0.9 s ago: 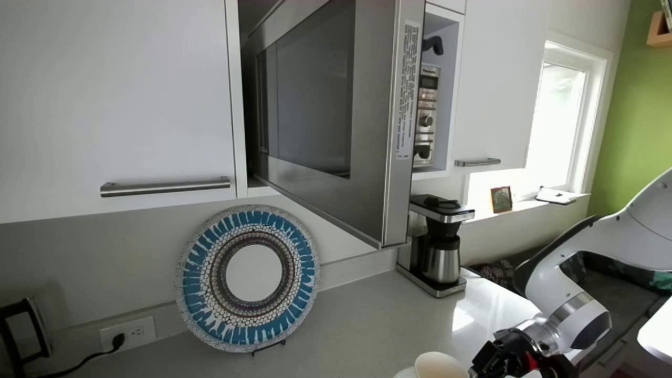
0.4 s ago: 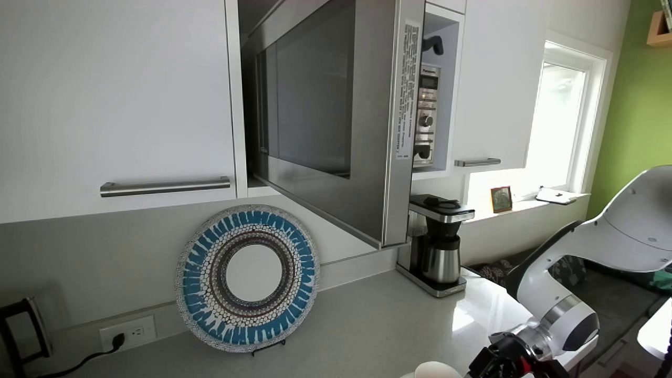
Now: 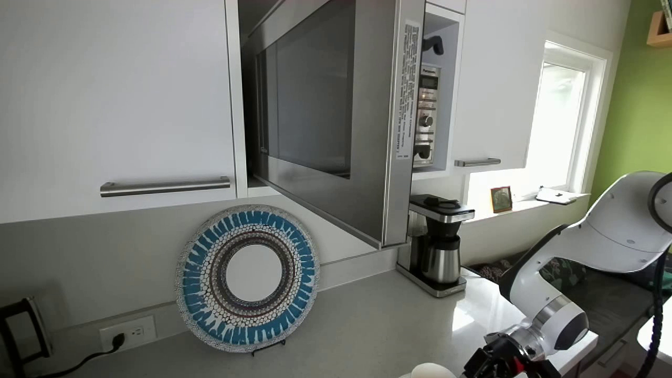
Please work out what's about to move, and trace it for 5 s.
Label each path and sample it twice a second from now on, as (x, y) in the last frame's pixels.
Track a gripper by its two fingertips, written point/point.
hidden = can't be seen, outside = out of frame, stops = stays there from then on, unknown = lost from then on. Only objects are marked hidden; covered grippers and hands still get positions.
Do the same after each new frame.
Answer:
cream-white cup: (432, 376) (426, 376) (423, 377) (421, 377) (419, 377) (417, 377) (414, 377) (414, 377) hidden hidden hidden
gripper: outside outside outside outside outside outside outside outside outside outside outside/(439, 372)

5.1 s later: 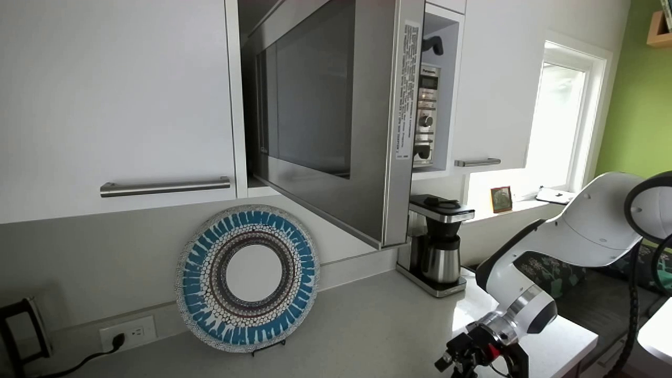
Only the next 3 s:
gripper: outside/(439, 371) outside/(438, 366) outside/(439, 366) (446, 370)/(443, 357) (459, 330)/(461, 322) (476, 306)/(484, 299) (498, 289)/(512, 282)

